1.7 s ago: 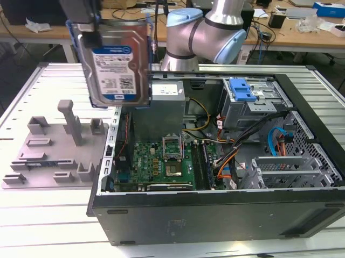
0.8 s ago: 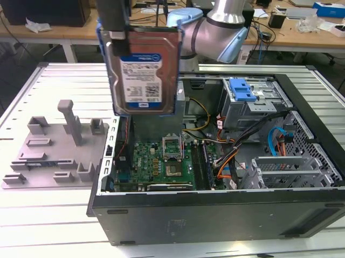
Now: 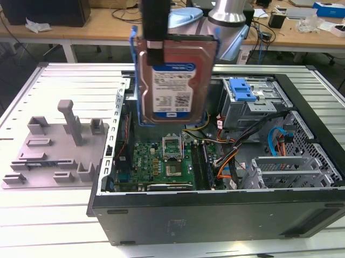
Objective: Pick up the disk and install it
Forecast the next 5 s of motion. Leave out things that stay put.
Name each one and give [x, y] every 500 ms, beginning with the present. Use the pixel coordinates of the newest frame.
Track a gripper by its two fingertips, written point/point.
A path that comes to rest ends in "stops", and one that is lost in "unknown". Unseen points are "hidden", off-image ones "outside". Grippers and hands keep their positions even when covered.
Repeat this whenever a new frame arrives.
hard drive in blue caddy: [174, 80] [193, 86] [212, 92] [222, 95] [225, 97] [227, 98] [229, 99] [229, 99] [231, 99] [239, 100] [256, 100]
gripper: [155, 56]/[155, 66] [173, 61]/[175, 72] [195, 67]/[198, 78] [205, 70]/[209, 82] [205, 72]/[209, 83] [205, 72]/[209, 84] [206, 73]/[210, 85] [206, 72]/[209, 85] [209, 73]/[212, 85] [221, 73]/[225, 85] [239, 73]/[245, 86]

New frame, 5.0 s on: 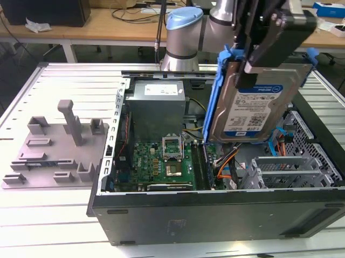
hard drive in blue caddy: [256, 100] [272, 101] [286, 102] [298, 103] [310, 105] [320, 106] [322, 106] [323, 106] [322, 108] [322, 109] [321, 110]
gripper: [239, 73]/[245, 86] [258, 74]/[266, 86] [272, 75]/[280, 88] [286, 76]/[295, 89] [299, 77]/[309, 90] [311, 78]/[322, 91] [311, 78]/[322, 91] [311, 79]/[322, 92] [311, 81]/[321, 94] [310, 82]/[320, 95] [309, 84]/[319, 97]

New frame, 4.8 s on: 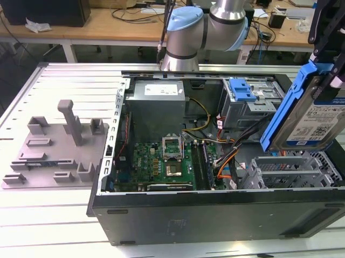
hard drive in blue caddy: [321, 110] [321, 111] [320, 113] [319, 114] [319, 116] [318, 118] [317, 120] [316, 122] [315, 124] [315, 126] [313, 128]
gripper: [309, 83]/[320, 96] [308, 85]/[319, 98] [308, 87]/[318, 100] [307, 89]/[317, 102] [307, 91]/[317, 104] [306, 93]/[316, 107] [305, 96]/[315, 109] [305, 98]/[314, 111] [303, 100]/[313, 113] [303, 102]/[312, 115] [302, 106]/[311, 119]

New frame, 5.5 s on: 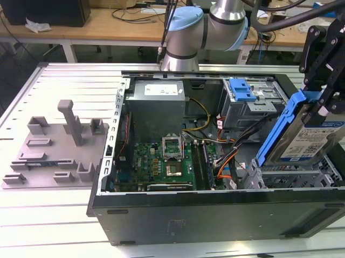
gripper: [301, 107]/[310, 121] [301, 110]/[310, 123] [300, 113]/[309, 126] [300, 114]/[309, 128] [303, 109]/[312, 123] [304, 107]/[313, 121] stops

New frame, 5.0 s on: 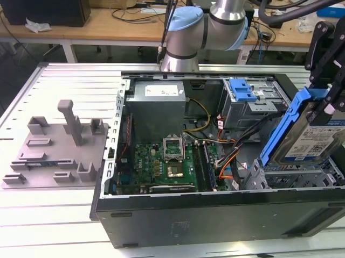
hard drive in blue caddy: [316, 130] [315, 131] [313, 134] [313, 134] [311, 137] [308, 140] [305, 145] [303, 149] [301, 152] [298, 156] [293, 162]
gripper: [306, 106]/[316, 119] [306, 106]/[315, 120] [304, 108]/[314, 122] [303, 111]/[312, 124] [301, 114]/[310, 127] [298, 119]/[306, 132] [296, 125]/[303, 138] [294, 128]/[302, 141] [292, 132]/[299, 145] [290, 135]/[297, 149] [288, 132]/[299, 152]

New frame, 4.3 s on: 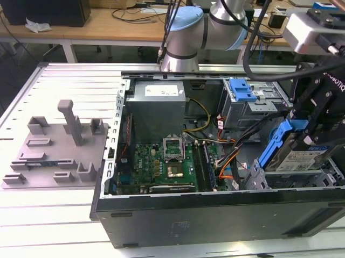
hard drive in blue caddy: [300, 154] [295, 160] [290, 165] [285, 171] [281, 177] [279, 180] stops
gripper: [291, 133]/[298, 147] [288, 132]/[299, 152] [288, 132]/[299, 152] [288, 132]/[299, 152] [288, 132]/[299, 152] [288, 132]/[299, 152] [282, 121]/[292, 140] [280, 119]/[292, 137] [284, 119]/[295, 136] [285, 119]/[294, 136] [291, 120]/[300, 137]

